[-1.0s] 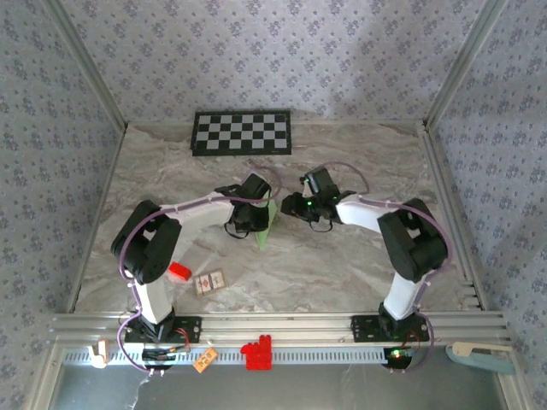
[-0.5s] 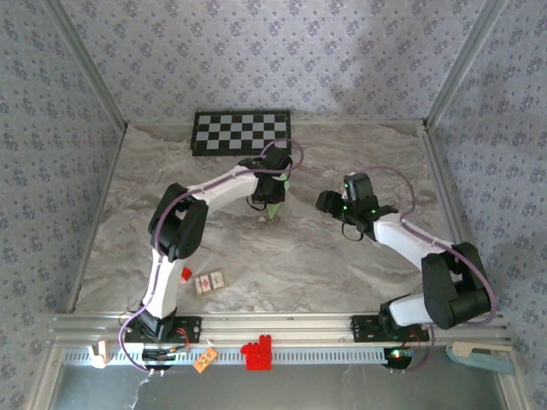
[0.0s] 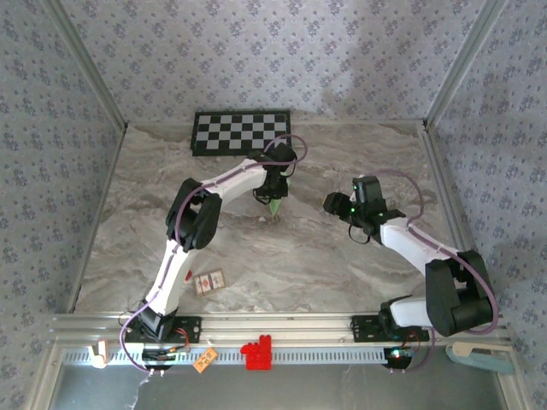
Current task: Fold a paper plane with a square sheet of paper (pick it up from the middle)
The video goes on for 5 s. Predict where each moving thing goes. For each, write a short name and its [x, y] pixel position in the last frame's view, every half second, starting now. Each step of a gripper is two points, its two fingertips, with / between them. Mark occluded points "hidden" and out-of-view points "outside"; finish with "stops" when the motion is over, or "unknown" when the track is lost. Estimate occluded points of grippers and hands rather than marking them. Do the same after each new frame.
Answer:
robot's left gripper: [272, 196]/[274, 196] [270, 196]/[277, 196] [269, 195]/[278, 195] [269, 195]/[280, 194] [268, 186]/[281, 185] [266, 177]/[282, 176] [265, 187]/[280, 187] [263, 192]/[278, 192] [261, 193]/[279, 193] [261, 193]/[280, 193] [257, 171]/[281, 170]
robot's right gripper: [328, 203]/[343, 210] [328, 203]/[343, 211] [327, 203]/[344, 212] [327, 203]/[344, 212] [327, 203]/[344, 212] [327, 204]/[345, 213] [328, 205]/[345, 214] [328, 205]/[345, 214] [328, 205]/[345, 214] [327, 205]/[345, 214] [333, 194]/[353, 202]

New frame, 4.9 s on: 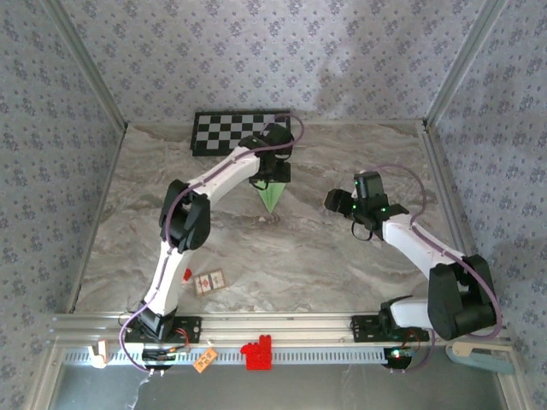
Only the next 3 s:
robot's left gripper: [261, 179]/[282, 178] [197, 160]/[229, 154] [135, 211]/[165, 196] [147, 213]/[177, 206] [156, 204]/[185, 201] [155, 195]/[184, 192] [155, 196]/[184, 193]
robot's right gripper: [330, 200]/[349, 207] [354, 169]/[385, 177] [386, 196]/[416, 207] [370, 197]/[400, 201] [365, 196]/[395, 198] stops

